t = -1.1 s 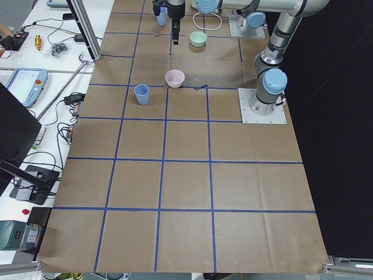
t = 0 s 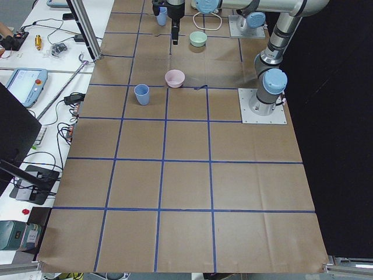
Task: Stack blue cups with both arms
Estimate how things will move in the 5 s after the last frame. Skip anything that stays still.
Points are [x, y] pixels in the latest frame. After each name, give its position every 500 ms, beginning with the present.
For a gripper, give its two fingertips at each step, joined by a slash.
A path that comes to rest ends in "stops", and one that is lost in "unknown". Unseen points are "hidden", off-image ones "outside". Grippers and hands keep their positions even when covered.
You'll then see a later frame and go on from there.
blue cup: [142, 94] [142, 94] [142, 94] [142, 94] [142, 94] [141, 90] [140, 84] [140, 76] [144, 59] [147, 50] [148, 51]
right gripper: [175, 45]/[175, 41] [164, 57]/[163, 53] [152, 70]/[151, 66] [142, 82]/[141, 78] [141, 92]/[141, 88] [140, 90]/[140, 86] [139, 83]/[140, 80] [140, 73]/[140, 71] [145, 56]/[145, 54] [148, 47]/[149, 44] [150, 45]/[151, 42]

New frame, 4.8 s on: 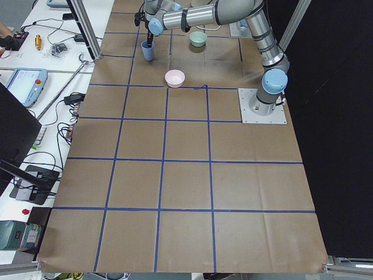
blue cup: hidden hidden hidden hidden [142, 30] [144, 35] [146, 41] stops
left gripper: outside outside outside outside [145, 22]/[143, 20] [146, 26]/[142, 23] [148, 30]/[142, 25] outside outside outside outside
right gripper: [149, 48]/[150, 44] [152, 41]/[152, 37] [159, 41]/[159, 37] [166, 41]/[166, 37] [173, 41]/[173, 38] stops

